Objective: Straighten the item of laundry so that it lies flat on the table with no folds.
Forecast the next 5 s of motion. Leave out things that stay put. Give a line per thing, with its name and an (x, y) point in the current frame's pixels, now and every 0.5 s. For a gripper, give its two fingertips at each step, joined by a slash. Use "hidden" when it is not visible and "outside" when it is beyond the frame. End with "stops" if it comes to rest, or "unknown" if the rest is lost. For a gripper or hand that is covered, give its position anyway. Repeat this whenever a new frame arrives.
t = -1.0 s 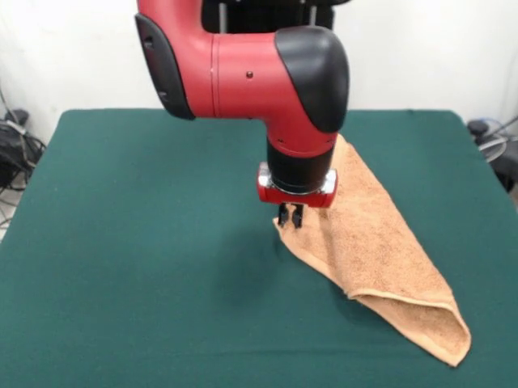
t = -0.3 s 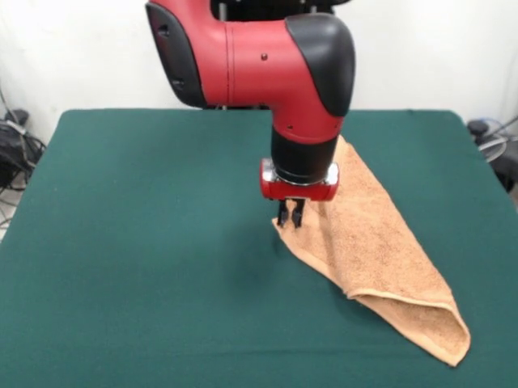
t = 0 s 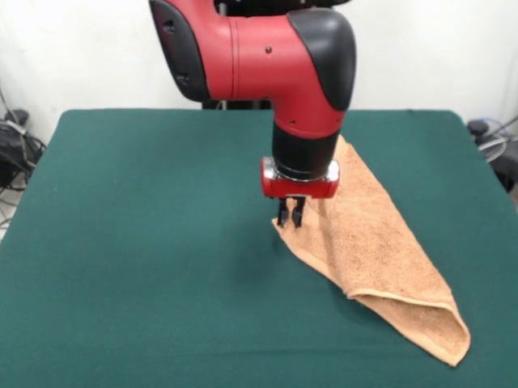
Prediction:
orange towel: (369, 249) (369, 249) (370, 250) (367, 258) (355, 257) (345, 255) (347, 257) (347, 269) (345, 275) (344, 256) (356, 202)
gripper: (291, 226)/(290, 226) (291, 224)/(291, 224) (292, 218)/(292, 218) (287, 208)/(286, 208) (279, 201)/(278, 201) (293, 197)/(293, 197) (315, 196)/(315, 196) (313, 235)/(312, 235) (302, 250)/(301, 250) (326, 203)/(326, 203) (360, 119)/(359, 120)

